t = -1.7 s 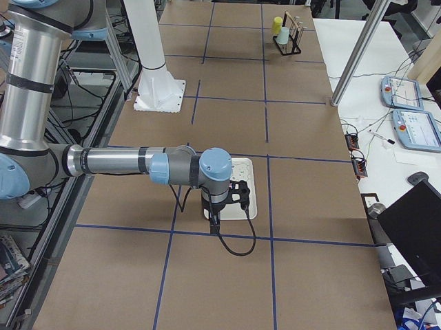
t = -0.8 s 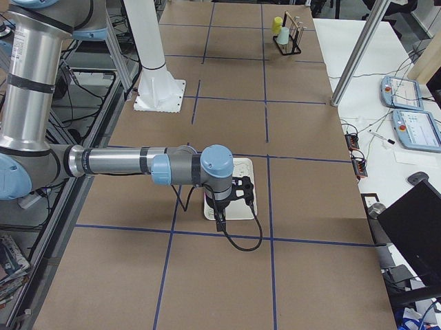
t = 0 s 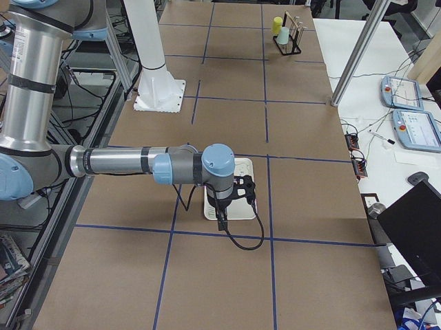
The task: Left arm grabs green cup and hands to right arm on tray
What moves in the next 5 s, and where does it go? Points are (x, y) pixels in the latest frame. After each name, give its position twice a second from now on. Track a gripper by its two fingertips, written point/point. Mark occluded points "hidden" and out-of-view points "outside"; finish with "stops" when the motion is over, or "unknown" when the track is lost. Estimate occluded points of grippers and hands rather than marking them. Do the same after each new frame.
robot's left gripper: outside (271, 10)/(272, 16) (278, 18)/(280, 26) (283, 23)/(285, 31) (283, 27)/(286, 34) (283, 30)/(285, 38) (282, 32)/(284, 40) (282, 33)/(284, 41) (283, 34)/(285, 40) (284, 33)/(285, 39) (284, 30)/(285, 36)

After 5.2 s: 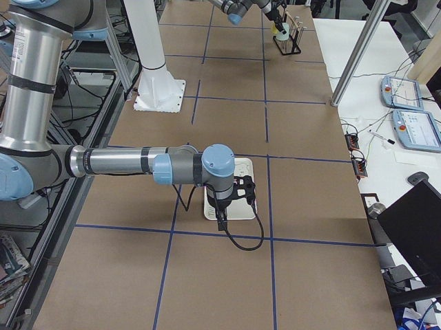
pale green cup: (283, 32) (283, 24) (283, 16) (274, 29) (262, 41) (250, 49) (239, 56) (236, 54) (232, 53) (229, 52) (229, 52)
robot's left gripper: (283, 28)/(283, 34) (282, 20)/(283, 26) (282, 11)/(283, 17) (274, 28)/(277, 30) (262, 44)/(265, 43) (249, 55)/(253, 51) (240, 58)/(244, 52) (236, 55)/(240, 47) (229, 55)/(233, 46) stops
robot's right gripper: (219, 203)/(222, 226) (219, 203)/(221, 226) (221, 201)/(224, 224) (230, 179)/(232, 201) (237, 145)/(237, 167) (238, 116)/(237, 137) (237, 91)/(235, 112) (227, 72)/(226, 92) (221, 55)/(220, 74) (223, 44)/(221, 62) (224, 40)/(221, 58)

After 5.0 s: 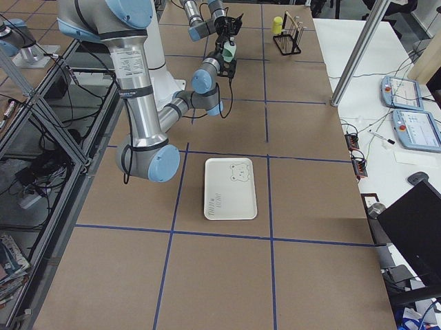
robot's left gripper: (228, 56)/(232, 47) (226, 57)/(230, 48) (225, 58)/(230, 49) (225, 58)/(230, 49) (225, 58)/(230, 49) (225, 57)/(229, 48) (225, 57)/(229, 47) (224, 58)/(230, 45) (227, 56)/(233, 44) (232, 54)/(237, 41) (247, 54)/(253, 44)
robot's right gripper: (224, 39)/(221, 57) (227, 39)/(224, 57) (229, 39)/(226, 56) (230, 36)/(227, 53) (230, 38)/(227, 50) (229, 42)/(228, 47) (229, 43)/(228, 47) (228, 43)/(227, 45) (227, 44)/(227, 45) (226, 45)/(226, 45) (227, 57)/(227, 57)

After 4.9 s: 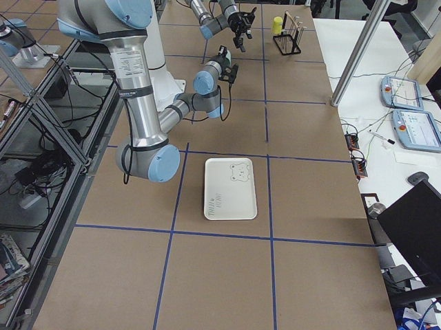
pale green cup: (225, 58) hidden hidden (255, 142) (251, 157) (244, 180) (239, 180) (236, 180) stops
robot's left gripper: (244, 53)/(250, 41) (257, 52)/(262, 48) (261, 30)/(263, 32) (254, 12)/(252, 18) outside/(242, 4) outside stops
robot's right gripper: (225, 54)/(225, 54) (241, 74)/(240, 75) (251, 95)/(251, 96) (254, 125)/(254, 125) (250, 157)/(250, 157) (243, 172)/(243, 173) (237, 175)/(237, 175) (234, 172)/(234, 173) (233, 176)/(233, 177) (234, 168)/(235, 179) (235, 165)/(238, 182)

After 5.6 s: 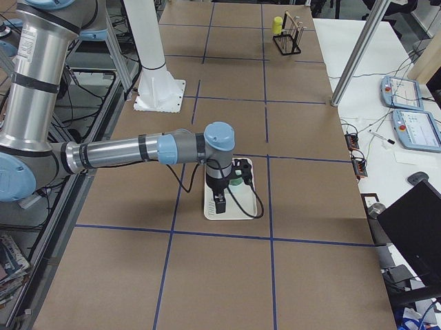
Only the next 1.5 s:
robot's right gripper: (210, 194)/(213, 216) (203, 200)/(204, 223) stops

